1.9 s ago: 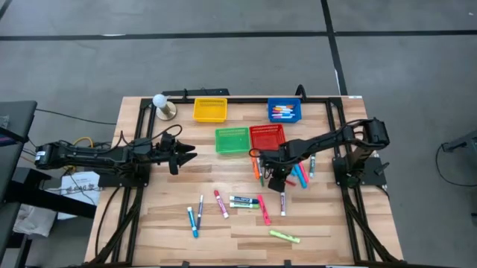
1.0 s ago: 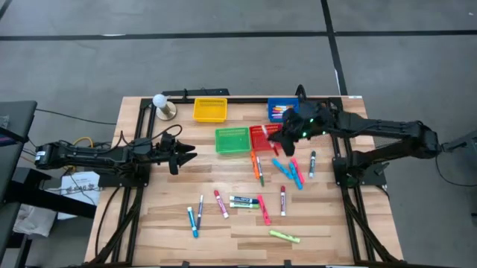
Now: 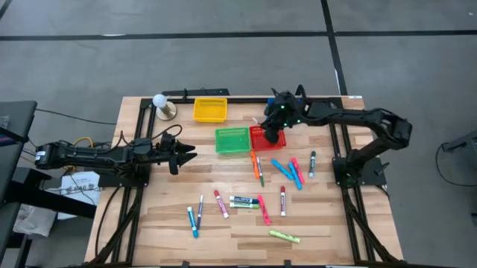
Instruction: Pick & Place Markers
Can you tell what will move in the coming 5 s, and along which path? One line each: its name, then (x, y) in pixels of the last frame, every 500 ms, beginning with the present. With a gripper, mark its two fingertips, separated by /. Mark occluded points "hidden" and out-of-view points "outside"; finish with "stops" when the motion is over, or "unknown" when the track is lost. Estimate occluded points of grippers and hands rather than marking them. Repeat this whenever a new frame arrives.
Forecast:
thin red-capped pen: (264, 127) (265, 129) (266, 131) (266, 133) (265, 135) (264, 138) stops
robot's right gripper: (260, 127)/(261, 126) (262, 131)/(262, 130) (263, 132)/(263, 131) (263, 133)/(263, 132) (263, 134)/(263, 133) (262, 139)/(262, 138) (261, 141)/(262, 137) (261, 135)/(262, 130) (269, 158)/(268, 152) (269, 175)/(270, 169) (263, 172)/(266, 168)

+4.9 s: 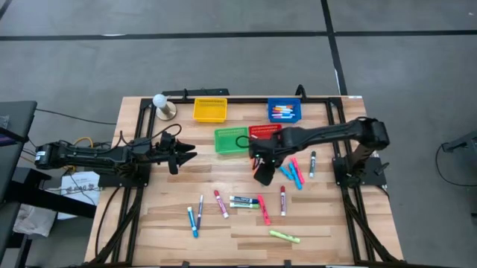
thin green-capped pen: (260, 171) (260, 171) (260, 171) (260, 172) (261, 172) (265, 173) (269, 162) (270, 150) (269, 141) (267, 132) (265, 136)
robot's right gripper: (264, 171)/(267, 166) (263, 174)/(266, 170) (259, 170)/(263, 167) (260, 171)/(264, 168) (259, 174)/(263, 172) (260, 174)/(261, 173) (269, 165)/(270, 164) (275, 146)/(275, 145) (270, 137)/(270, 135) (264, 130)/(265, 128) (265, 133)/(266, 132)

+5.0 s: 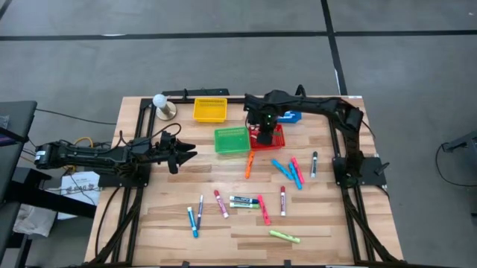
robot's left gripper: (197, 147)/(197, 153) (197, 147)/(197, 153) (197, 146)/(197, 153) (197, 145)/(197, 151) (191, 160)/(184, 166) (206, 172)/(201, 178) (212, 190)/(214, 193) (216, 186)/(221, 187) (202, 208)/(210, 210) (199, 207)/(208, 210) (195, 209)/(204, 212)
robot's right gripper: (265, 133)/(266, 132) (265, 135)/(266, 133) (264, 136)/(265, 134) (263, 137)/(264, 135) (256, 131)/(256, 128) (273, 127)/(274, 124) (286, 134)/(286, 132) (294, 140)/(294, 137) stops

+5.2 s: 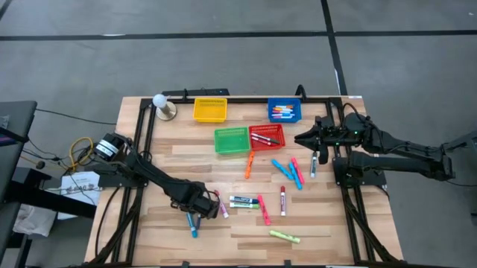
thin blue-capped pen: (200, 212) (200, 212) (202, 209) (214, 182) (225, 154) (235, 137) (242, 136) (246, 134) stops
robot's left gripper: (195, 209)/(205, 211) (198, 205)/(206, 207) (204, 200)/(205, 200) (207, 180)/(208, 181) (219, 135)/(220, 136) (241, 128)/(241, 129) (248, 128)/(248, 129) stops
robot's right gripper: (294, 141)/(294, 138) (294, 141)/(294, 139) (294, 141)/(294, 139) (294, 141)/(294, 139) (290, 141)/(290, 139) (267, 139)/(266, 134) (252, 139)/(250, 131) (249, 137)/(248, 129) (242, 139)/(240, 131) (241, 137)/(239, 131) (241, 135)/(240, 134)

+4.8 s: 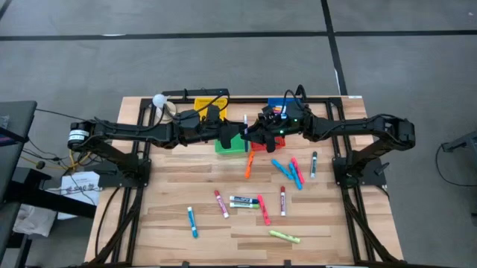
thin blue-capped pen: (246, 133) (246, 133) (261, 123) (270, 119) (269, 124) (267, 130) (267, 135) stops
robot's left gripper: (247, 125)/(247, 126) (246, 125)/(247, 127) (219, 115)/(223, 121) (213, 121)/(216, 128) (197, 132)/(200, 138) (194, 137)/(197, 142) stops
robot's right gripper: (241, 136)/(240, 133) (241, 135)/(240, 134) (256, 126)/(256, 126) (269, 121)/(269, 120) (266, 132)/(267, 130) (267, 137)/(268, 135) (268, 139)/(268, 137) (268, 140)/(268, 137) (279, 139)/(279, 137) (304, 152)/(306, 150) (306, 164)/(314, 159)

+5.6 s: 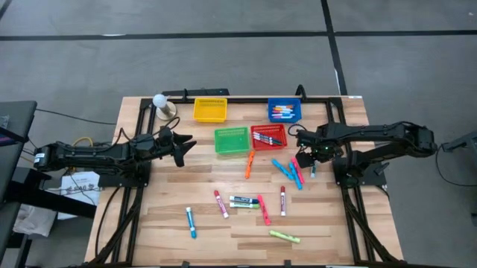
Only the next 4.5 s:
dark green whiteboard marker: (313, 165) (313, 165) (313, 164) (302, 154) (272, 134) (241, 129) (223, 138) (217, 140) (217, 137) (217, 135)
robot's left gripper: (194, 137)/(197, 142) (194, 137)/(197, 142) (194, 136)/(197, 142) (194, 136)/(197, 141) (196, 136)/(198, 141) (206, 132)/(206, 137) (223, 132)/(223, 137) (224, 133)/(224, 137) (224, 134)/(224, 135) (223, 130)/(223, 131)
robot's right gripper: (310, 165)/(320, 163) (310, 169)/(317, 169) (312, 169)/(314, 169) (306, 161)/(308, 161) (269, 135)/(270, 134) (240, 135)/(241, 134) (221, 145)/(221, 144) (218, 148)/(218, 147) (219, 148)/(219, 146) (224, 149)/(225, 146)

